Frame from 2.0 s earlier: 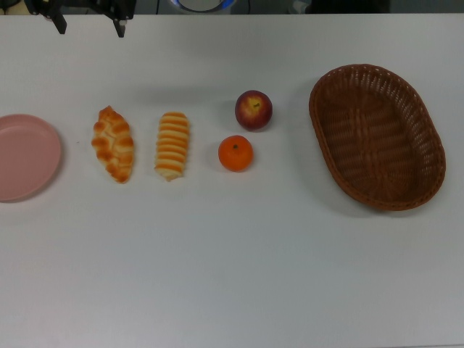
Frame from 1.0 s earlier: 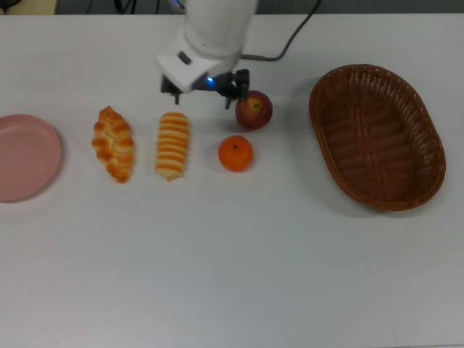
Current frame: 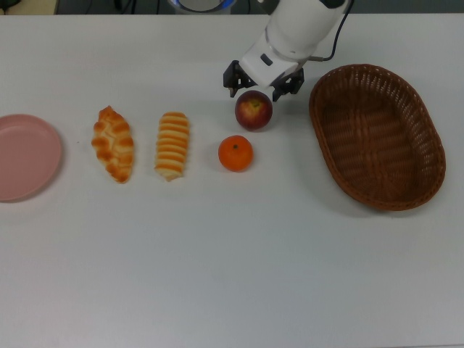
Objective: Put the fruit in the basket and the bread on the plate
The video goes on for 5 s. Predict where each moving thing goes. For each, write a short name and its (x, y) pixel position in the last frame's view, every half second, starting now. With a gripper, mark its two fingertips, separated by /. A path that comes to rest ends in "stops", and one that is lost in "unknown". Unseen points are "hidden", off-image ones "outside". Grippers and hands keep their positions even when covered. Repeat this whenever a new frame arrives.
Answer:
red apple: (254, 110) (249, 111) (249, 115) (289, 103) (348, 83) (360, 133) (374, 143) (378, 139) stops
striped bread roll: (173, 146) (173, 146) (173, 146) (173, 146) (173, 146) (173, 146) (173, 146) (173, 146) (173, 146) (155, 144) (117, 138)
gripper: (235, 94)/(274, 98) (231, 108)/(267, 112) (230, 118)/(263, 122) (264, 105)/(301, 110) (325, 84)/(360, 87) (320, 87)/(359, 92) (209, 113)/(252, 118) (149, 129)/(192, 135) (150, 143)/(190, 150) (157, 148)/(178, 152) (113, 140)/(125, 144)

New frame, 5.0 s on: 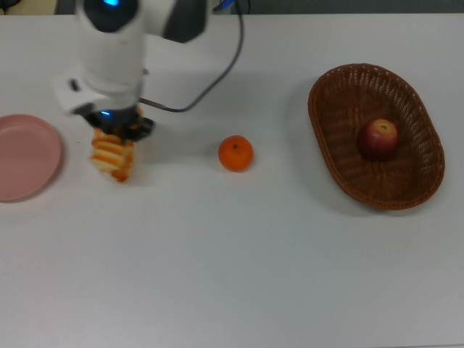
orange: (236, 153) (236, 153) (236, 153) (236, 153) (236, 153) (236, 153) (236, 153) (242, 156) (243, 157) (244, 156) (306, 114)
striped bread roll: (117, 138) (15, 111) (10, 133) (20, 157) stops
gripper: (113, 140)/(125, 144) (10, 112)/(20, 119) outside/(14, 144) outside/(27, 149) (61, 128)/(105, 141) (163, 126)/(207, 132) (217, 126)/(258, 131) (228, 143)/(267, 149) (221, 156)/(260, 162) (225, 163)/(258, 169) (284, 119)/(321, 124)

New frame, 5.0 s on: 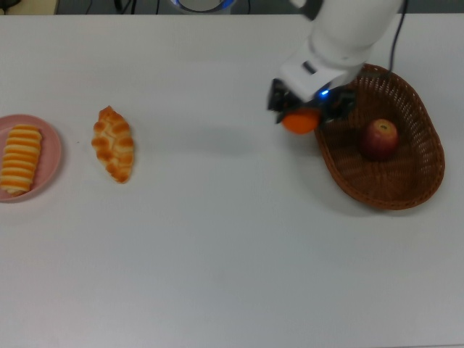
orange: (301, 116) (373, 94) (397, 120) stops
braided bread: (114, 144) (114, 144) (114, 144) (114, 144) (114, 144) (114, 144) (114, 146) (107, 159) (86, 167) (78, 171) (78, 171)
gripper: (279, 121)/(316, 126) (353, 98)/(387, 100) (331, 107)/(372, 116) (197, 143)/(239, 150) (128, 142)/(171, 142) (84, 137)/(127, 136) (91, 143)/(131, 140) (91, 149)/(111, 150) (21, 135)/(21, 135) (27, 151)/(46, 155) (64, 154)/(105, 165)

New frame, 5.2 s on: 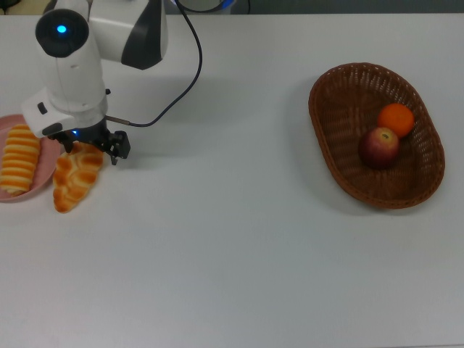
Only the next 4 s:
striped bread roll: (20, 159) (20, 159) (17, 159) (16, 160) (11, 157) (4, 154) hidden hidden hidden
braided bread: (78, 171) (78, 171) (74, 173) (59, 179) (23, 168) (15, 163) (9, 156) stops
pink plate: (20, 157) (20, 157) (17, 157) (16, 158) (14, 156) (7, 151) (1, 151) stops
gripper: (72, 151)/(114, 163) (75, 153)/(116, 163) (71, 158)/(92, 164) (70, 167)/(77, 169) (24, 149)/(31, 152) (14, 148)/(33, 154) outside/(31, 154) outside/(27, 150) (81, 92)/(129, 101)

